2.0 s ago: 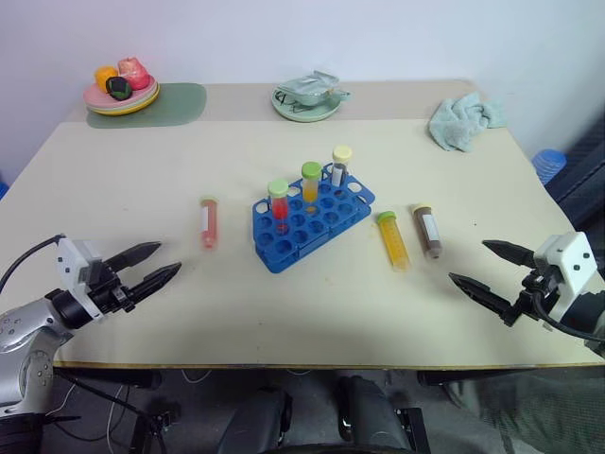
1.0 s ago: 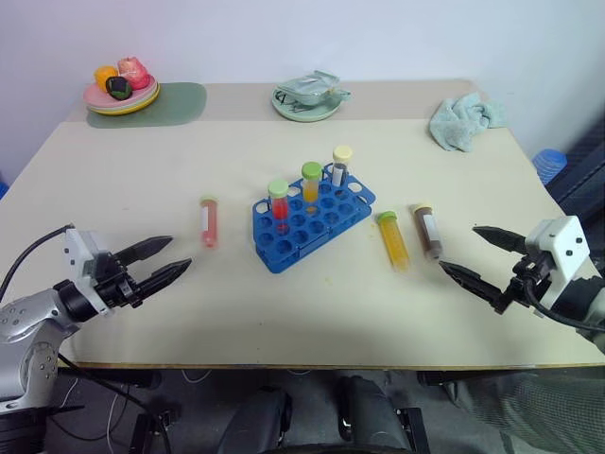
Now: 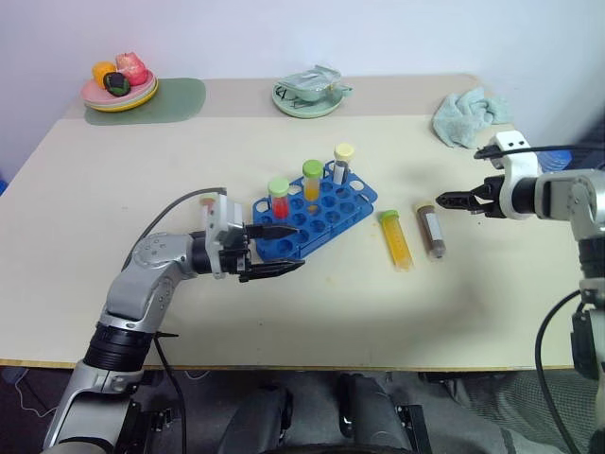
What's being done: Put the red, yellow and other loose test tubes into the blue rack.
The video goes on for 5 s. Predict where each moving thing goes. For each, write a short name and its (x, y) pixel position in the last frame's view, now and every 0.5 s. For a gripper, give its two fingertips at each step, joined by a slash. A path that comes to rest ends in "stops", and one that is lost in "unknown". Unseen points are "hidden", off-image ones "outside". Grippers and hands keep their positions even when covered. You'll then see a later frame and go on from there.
brown test tube with cream cap: (430, 230) (428, 229) (431, 229) (419, 221) (367, 187) (351, 169) (351, 172) (352, 176) (351, 183) stops
yellow test tube with green cap: (396, 240) (393, 239) (393, 239) (390, 240) (378, 242) (375, 240) (371, 239) stops
red test tube with pale green cap: (209, 220) (207, 220) (206, 220) (205, 220) (205, 221) (201, 222) (197, 223) stops
left gripper: (300, 230)/(305, 262) (321, 236)/(328, 270) (321, 236)/(330, 270) (316, 231)/(326, 262) (310, 205)/(325, 234) (286, 196)/(310, 219) (277, 194)/(301, 217) (268, 192)/(292, 215) (282, 210)/(301, 237) (285, 222)/(294, 253) (291, 224)/(300, 255)
right gripper: (436, 200)/(465, 194) (410, 222)/(433, 213) (410, 219)/(426, 211) (395, 210)/(410, 201) (347, 171)/(366, 161) (337, 147)/(361, 142) (335, 152)/(362, 145) (333, 157)/(362, 149) (351, 155)/(389, 130) (354, 215)/(383, 199) (356, 235)/(380, 226)

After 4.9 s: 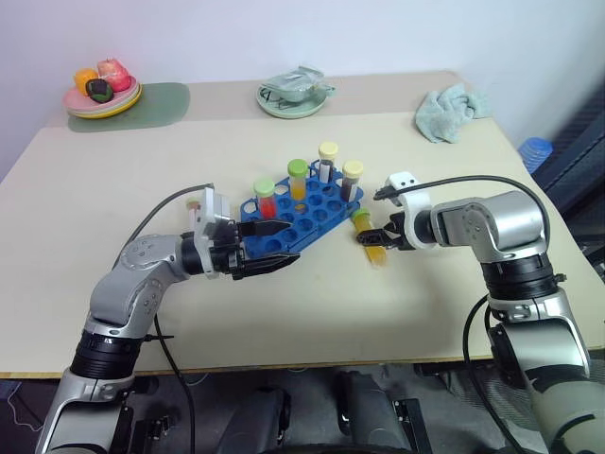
yellow test tube with green cap: (370, 237) (372, 236) (384, 257) (357, 232) (331, 207) (312, 186) (317, 185) (320, 189) (320, 200) (322, 204) (325, 204)
left gripper: (292, 224)/(301, 254) (288, 225)/(298, 255) (282, 225)/(291, 254) (264, 221)/(279, 248) (247, 218)/(266, 242) (232, 213)/(255, 236) (231, 209)/(253, 232) (232, 204)/(255, 227) (227, 203)/(251, 225) (192, 184)/(221, 192) (172, 174)/(201, 172)
right gripper: (356, 237)/(382, 228) (353, 224)/(371, 217) (353, 251)/(367, 237) (332, 219)/(350, 208) (311, 187)/(333, 179) (297, 160)/(322, 154) (303, 160)/(329, 155) (307, 165)/(331, 159) (295, 176)/(326, 160) (312, 200)/(342, 166) (341, 222)/(362, 175)

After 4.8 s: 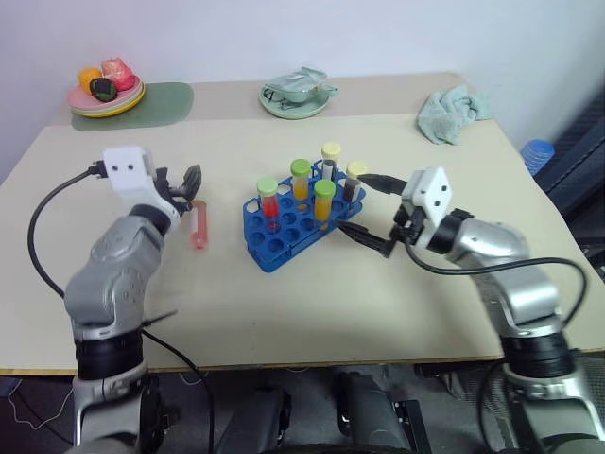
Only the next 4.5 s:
red test tube with pale green cap: (199, 223) (203, 219) (207, 211) (210, 198) (205, 199) (230, 199) (271, 203) (289, 208) (294, 213) (299, 219)
left gripper: (164, 168)/(198, 165) (184, 184)/(205, 184) (198, 189)/(212, 191) (204, 178)/(218, 178) (204, 179)/(219, 184) (230, 177)/(247, 187) (271, 178)/(287, 189) (288, 184)/(304, 195) (294, 188)/(312, 206) (299, 191)/(320, 217)
right gripper: (334, 221)/(356, 177) (352, 223)/(369, 173) (363, 224)/(378, 172) (365, 223)/(380, 173) (364, 226)/(381, 176) (364, 229)/(385, 180) (371, 230)/(399, 182) (375, 235)/(408, 188) (377, 234)/(411, 188) (379, 234)/(414, 187)

